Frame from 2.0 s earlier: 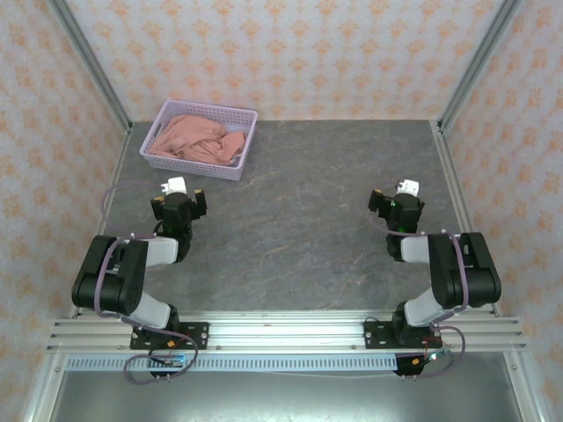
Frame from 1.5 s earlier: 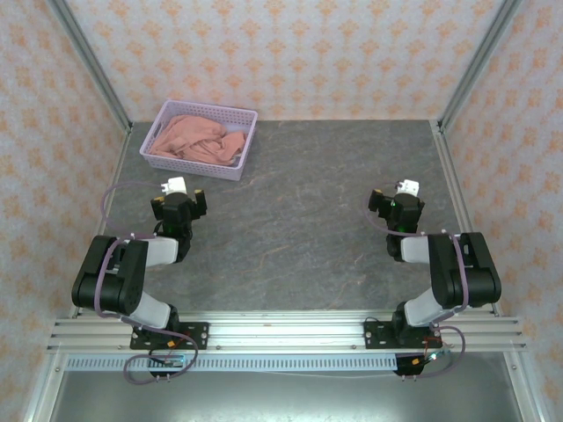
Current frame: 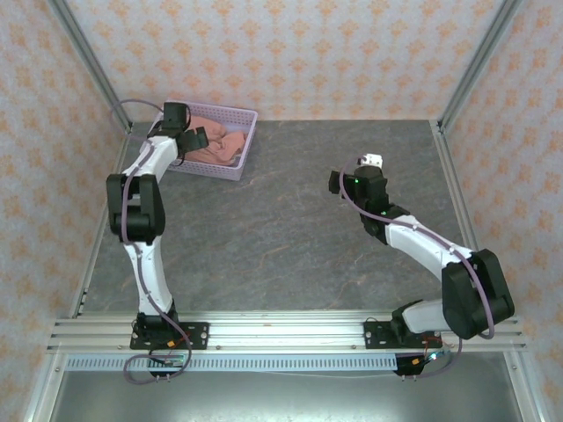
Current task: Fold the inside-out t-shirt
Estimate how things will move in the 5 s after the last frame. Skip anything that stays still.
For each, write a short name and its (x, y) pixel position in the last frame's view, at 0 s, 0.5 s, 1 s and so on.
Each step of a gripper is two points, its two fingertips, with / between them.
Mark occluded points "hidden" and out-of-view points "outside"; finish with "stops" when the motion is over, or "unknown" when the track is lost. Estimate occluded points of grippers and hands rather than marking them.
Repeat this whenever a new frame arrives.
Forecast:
pink t-shirt: (197, 141) (208, 141) (220, 84) (290, 151) (318, 178) stops
lilac plastic basket: (200, 139) (200, 139) (200, 139) (200, 139) (200, 139) (200, 139) (200, 139) (168, 150) (143, 155) (135, 152) (135, 153)
robot's left gripper: (171, 146)/(198, 139) (202, 140)/(206, 139) (208, 61)/(209, 61) (288, 126)/(308, 130) (187, 144)/(212, 159) (188, 160)/(200, 182) (196, 161)/(201, 171) (190, 170)/(192, 172) (178, 148)/(180, 149) (172, 143)/(175, 144) (169, 133)/(188, 134)
robot's right gripper: (339, 173)/(369, 178) (340, 176)/(370, 183) (347, 167)/(379, 174) (391, 159)/(426, 173) (362, 172)/(396, 178) (349, 171)/(381, 176) (346, 173)/(377, 178) (343, 174)/(374, 180) (343, 174)/(374, 180) (332, 175)/(362, 180) (321, 186)/(333, 187)

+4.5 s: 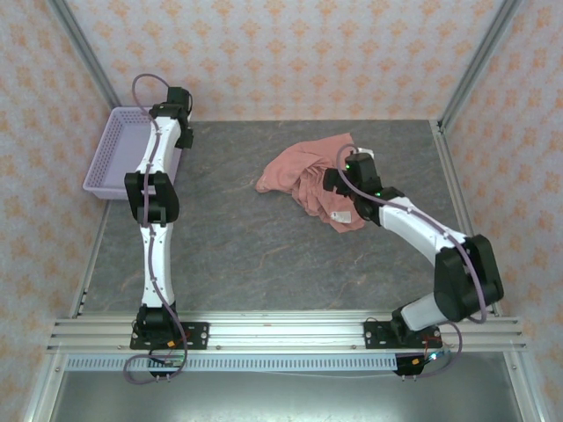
pink t-shirt: (318, 178) (322, 179) (325, 181) (321, 177) (299, 150) (298, 163) (293, 169) (290, 191) (287, 198) (295, 200) (306, 203)
robot's left gripper: (172, 143)/(175, 144) (170, 133)/(188, 133) (263, 175)/(282, 179) (270, 170)/(270, 170) (197, 80)/(197, 80) (201, 109)/(201, 109) (248, 124)/(248, 124) (266, 127)/(266, 127) (262, 126)/(262, 126) (260, 133)/(270, 134) (253, 193)/(270, 198)
robot's right gripper: (332, 175)/(361, 180) (322, 186)/(332, 187) (353, 170)/(353, 170) (358, 155)/(358, 155) (407, 92)/(408, 92) (382, 112)/(382, 112) (363, 90)/(375, 91) (285, 202)/(306, 188) (273, 212)/(283, 205) (328, 180)/(328, 180) (355, 188)/(355, 188)

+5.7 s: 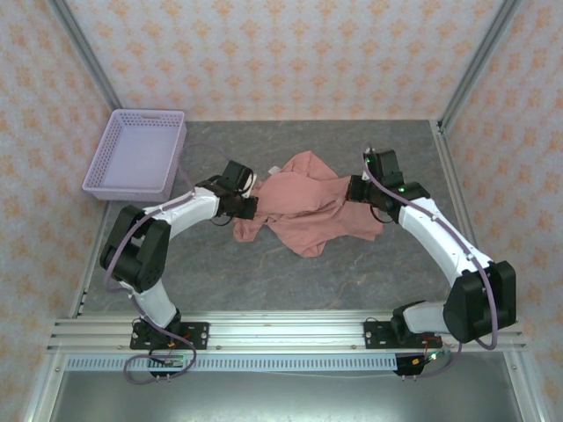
pink t-shirt: (307, 204) (300, 176) (292, 160) (289, 178) (293, 187) stops
robot's left gripper: (249, 209)/(250, 209) (219, 141)/(219, 141) (135, 98)/(135, 98) (197, 75)/(197, 75) (215, 111)/(236, 111) (289, 245)/(299, 262) (300, 250)/(302, 258) (295, 242)/(299, 252) (287, 245)/(293, 259) (291, 251)/(292, 252) (291, 247)/(291, 247)
robot's right gripper: (354, 186)/(354, 186) (390, 124)/(390, 124) (454, 97)/(454, 97) (390, 65)/(390, 65) (343, 99)/(362, 98) (354, 198)/(374, 198) (356, 198)/(376, 199) (350, 211)/(368, 213) (343, 218)/(361, 220) stops

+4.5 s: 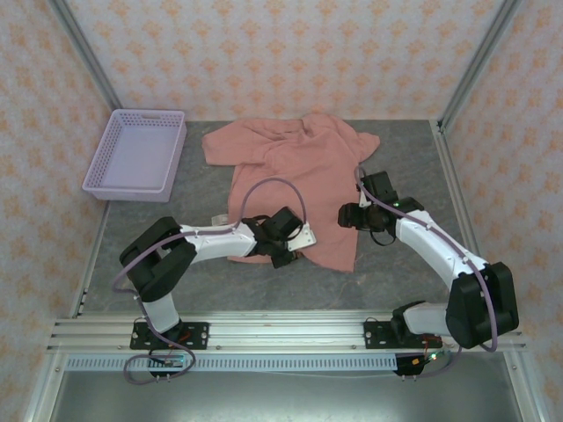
pink t-shirt: (292, 186) (292, 183) (293, 181) (292, 178) (293, 175) (298, 174) stops
robot's left gripper: (291, 251)/(292, 252) (291, 246)/(291, 247) (276, 204)/(276, 204) (272, 189)/(272, 189) (282, 197)/(282, 197) (300, 203)/(300, 203) (301, 191)/(301, 191) (295, 189)/(295, 189) (288, 185)/(288, 185) (282, 185)/(282, 185) (290, 185)/(290, 185)
robot's right gripper: (343, 218)/(361, 220) (342, 220)/(359, 222) (300, 246)/(310, 240) (280, 232)/(283, 230) (323, 195)/(324, 195) (340, 205)/(343, 205) (309, 230)/(318, 224) (300, 225)/(309, 220) (290, 230)/(299, 223) (299, 208)/(308, 204) (291, 202)/(299, 198)

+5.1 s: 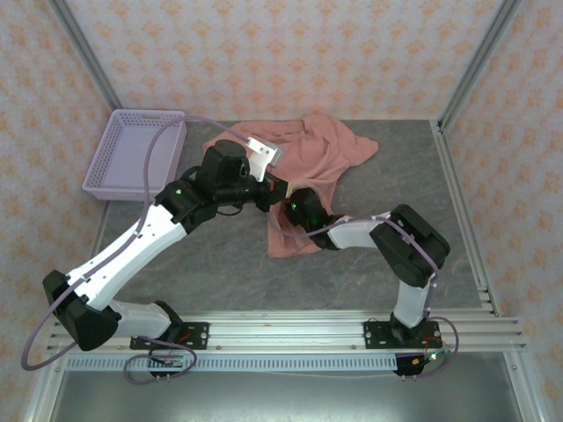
robot's left gripper: (290, 185)/(290, 185) (281, 183)/(281, 183) (282, 182)/(282, 182) (284, 170)/(284, 170) (248, 204)/(268, 214) (267, 196)/(288, 204) (275, 188)/(275, 188) (263, 165)/(264, 165) (257, 166)/(258, 166) (237, 209)/(248, 212) (262, 197)/(282, 212)
robot's right gripper: (292, 200)/(300, 196) (296, 189)/(306, 185) (299, 183)/(309, 178) (297, 181)/(306, 176) (296, 182)/(304, 178) (296, 183)/(304, 179) (302, 187)/(310, 184) (302, 196)/(310, 190) (298, 189)/(308, 184) (305, 198)/(310, 196) (304, 202)/(309, 200)

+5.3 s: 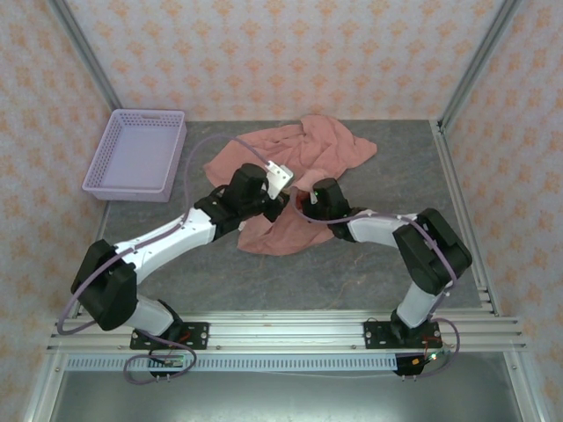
pink t-shirt: (290, 178) (297, 175) (298, 172) (291, 174) (285, 177) (283, 179) (283, 178) (287, 167) (291, 156) (290, 149) (276, 152)
robot's left gripper: (286, 192)/(287, 194) (284, 167)/(284, 167) (282, 170)/(282, 170) (299, 136)/(299, 136) (284, 108)/(284, 108) (227, 112)/(227, 112) (212, 130)/(212, 130) (243, 141)/(243, 141) (226, 175)/(226, 175) (268, 170)/(268, 170) (239, 188)/(239, 188)
robot's right gripper: (306, 201)/(310, 199) (291, 215)/(302, 207) (295, 177)/(308, 172) (283, 166)/(298, 161) (292, 178)/(311, 171) (308, 187)/(308, 187) (293, 174)/(293, 174) (266, 155)/(266, 155) (282, 125)/(282, 125) (287, 65)/(287, 65) (290, 81)/(290, 81)

